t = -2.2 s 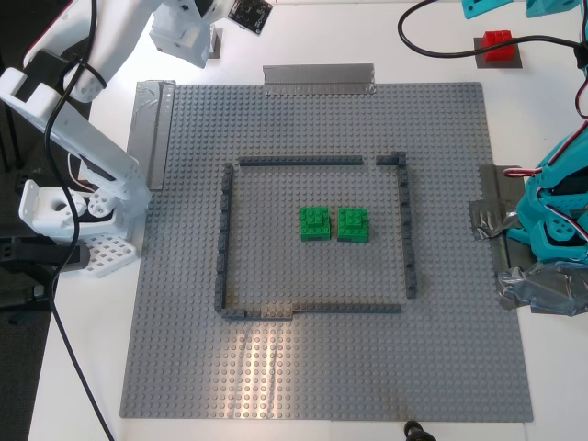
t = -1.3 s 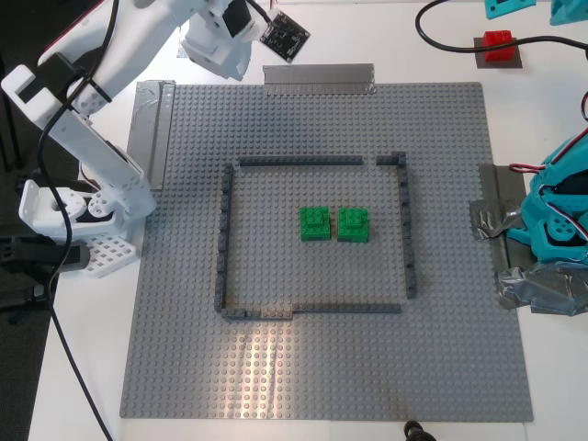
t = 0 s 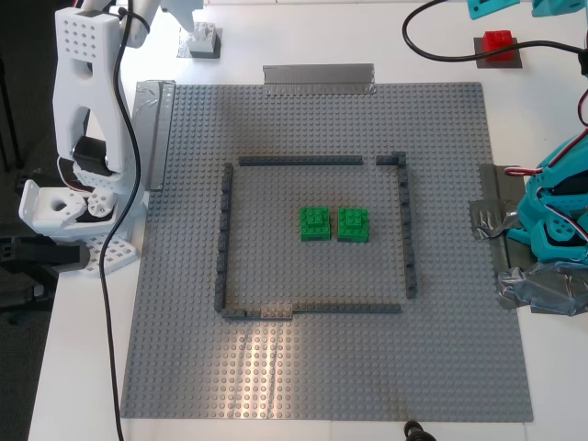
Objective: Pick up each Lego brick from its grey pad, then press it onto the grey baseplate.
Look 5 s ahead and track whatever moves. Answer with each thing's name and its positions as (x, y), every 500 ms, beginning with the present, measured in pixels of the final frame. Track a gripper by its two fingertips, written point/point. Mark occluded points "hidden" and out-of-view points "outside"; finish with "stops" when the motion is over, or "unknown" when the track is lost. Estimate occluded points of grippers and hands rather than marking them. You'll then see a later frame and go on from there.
white Lego brick: (203, 40) (203, 40) (203, 40) (203, 40) (203, 40) (203, 40) (203, 40) (203, 40) (202, 40) (206, 29) (222, 47)
red Lego brick: (498, 46) (498, 46) (498, 46) (498, 46) (498, 46) (498, 46) (499, 48) (503, 44) (493, 33) (428, 77) (396, 144)
robot's left gripper: (533, 14)/(533, 14) (518, 4)/(518, 4) (506, 30)/(505, 18) (502, 43)/(500, 31) (502, 34)/(500, 22) (502, 46)/(499, 34) (502, 45)/(500, 38) (505, 40)/(504, 34) (510, 11)/(506, 4) (432, 70)/(425, 65) (401, 138)/(392, 137)
robot's right gripper: (193, 34)/(196, 20) (198, 31)/(202, 12) (195, 38)/(199, 21) (196, 41)/(201, 23) (203, 45)/(207, 28) (204, 47)/(208, 32) (205, 41)/(208, 27) (201, 42)/(203, 29) (201, 40)/(202, 33) (208, 34)/(210, 27) (220, 44)/(226, 37)

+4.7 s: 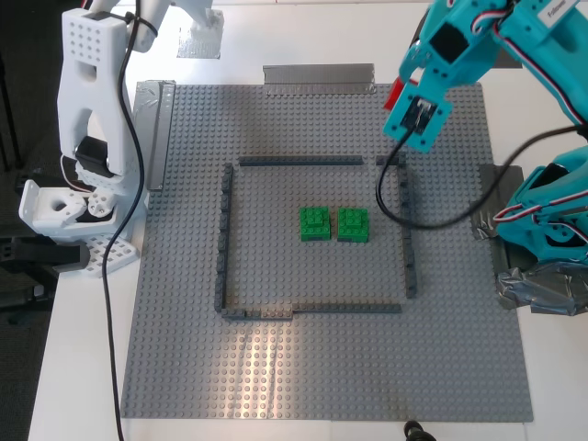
white Lego brick: (208, 25) (224, 67) (217, 157) (253, 205) (270, 222) (276, 225) (279, 225) stops
red Lego brick: (402, 96) (394, 163) (394, 193) (389, 201) (387, 206) (387, 208) (388, 211) (388, 216) (387, 219) stops
robot's left gripper: (414, 91)/(407, 87) (403, 158)/(395, 157) (402, 189)/(393, 190) (391, 199)/(382, 199) (389, 200)/(380, 199) (388, 204)/(379, 203) (393, 206)/(385, 205) (393, 207)/(384, 206) (393, 218)/(384, 217) (386, 220)/(378, 219) (387, 223)/(379, 222)
robot's right gripper: (208, 27)/(211, 20) (218, 62)/(226, 56) (198, 161)/(208, 159) (244, 204)/(254, 204) (265, 228)/(275, 228) (269, 227)/(279, 227) (272, 224)/(281, 224) (274, 222)/(284, 222) (274, 222)/(295, 222) (270, 222)/(297, 222) (267, 212)/(295, 212)

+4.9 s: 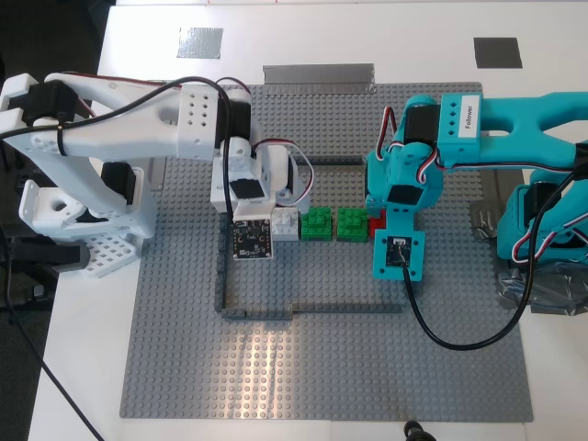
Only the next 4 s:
robot's left gripper: (386, 221)/(378, 221) (390, 225)/(381, 224) (389, 223)/(381, 222) (391, 224)/(378, 222) (398, 222)/(383, 221) (396, 207)/(380, 206) (426, 60)/(426, 60) (542, 13)/(542, 13) (533, 15)/(533, 15)
robot's right gripper: (266, 216)/(293, 216) (260, 166)/(261, 166) (229, 86)/(230, 86) (215, 51)/(215, 50) (209, 43)/(210, 42) (206, 48)/(206, 48) (202, 45)/(202, 45) (204, 38)/(204, 37) (201, 29)/(201, 29)

